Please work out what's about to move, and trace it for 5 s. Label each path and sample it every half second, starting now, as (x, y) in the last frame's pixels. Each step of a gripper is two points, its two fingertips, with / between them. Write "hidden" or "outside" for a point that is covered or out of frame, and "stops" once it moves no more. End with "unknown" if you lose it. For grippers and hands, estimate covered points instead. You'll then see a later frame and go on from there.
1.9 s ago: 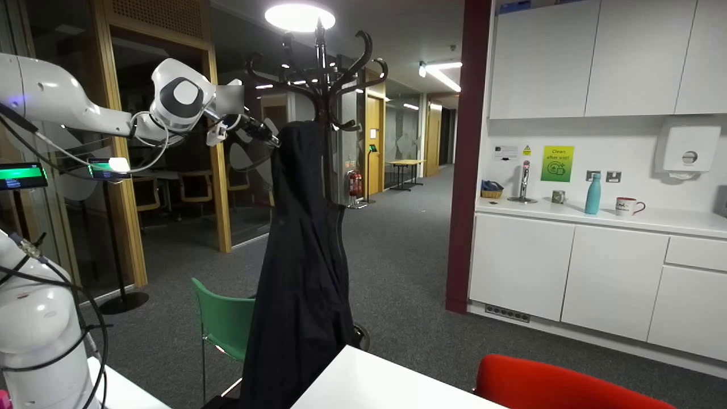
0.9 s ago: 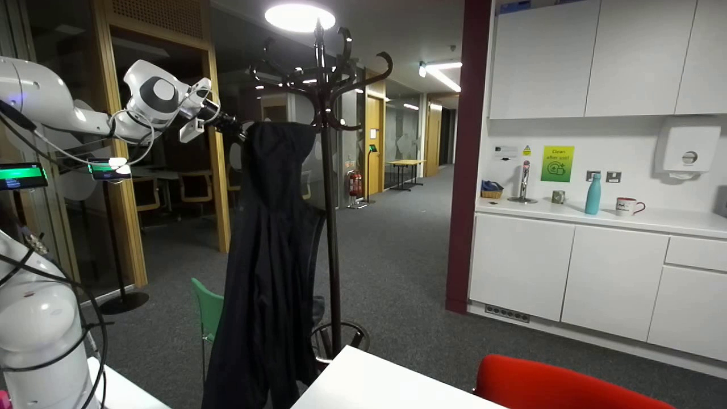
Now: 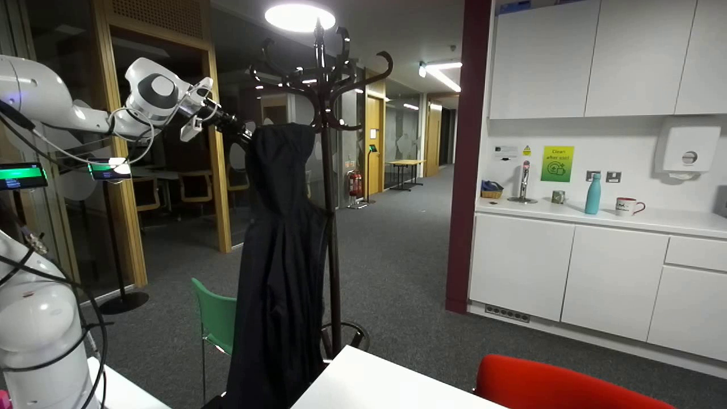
black hooded jacket: (281, 275) (290, 273) (291, 273) (290, 273) (290, 273) (290, 273) (288, 272) (280, 271) (260, 268) (247, 266) (242, 269)
gripper: (254, 137)/(251, 139) (255, 130)/(249, 133) (259, 130)/(254, 132) (265, 132)/(261, 133) (268, 141)/(262, 141) (271, 147)/(267, 147) (269, 146)/(269, 146) (261, 132)/(261, 132) (250, 120)/(250, 120) (239, 110)/(239, 110) (232, 116)/(232, 116)

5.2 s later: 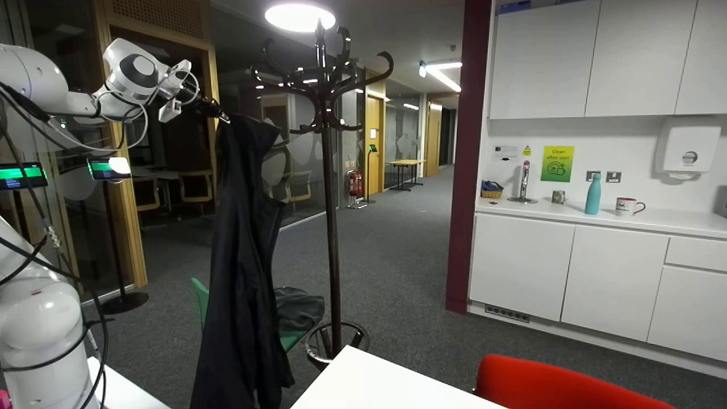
black hooded jacket: (241, 272) (235, 279) (235, 285) (235, 290) (234, 293) (232, 296) (231, 298) (229, 300) (229, 301) (230, 325) (231, 347)
gripper: (231, 120)/(231, 120) (231, 131)/(231, 131) (234, 141)/(234, 141) (234, 150)/(234, 150) (226, 154)/(226, 154) (226, 154)/(226, 154) (226, 162)/(226, 162) (230, 163)/(230, 163) (245, 166)/(245, 166) (250, 168)/(246, 168) (254, 160)/(242, 161)

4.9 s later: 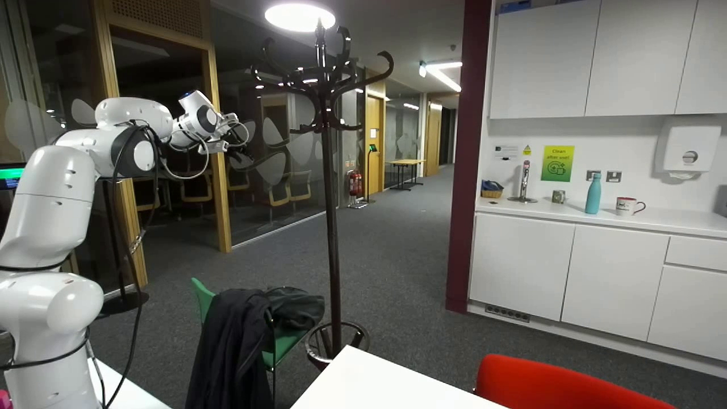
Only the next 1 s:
gripper: (254, 161)/(243, 162) (254, 154)/(240, 156) (245, 138)/(232, 140)

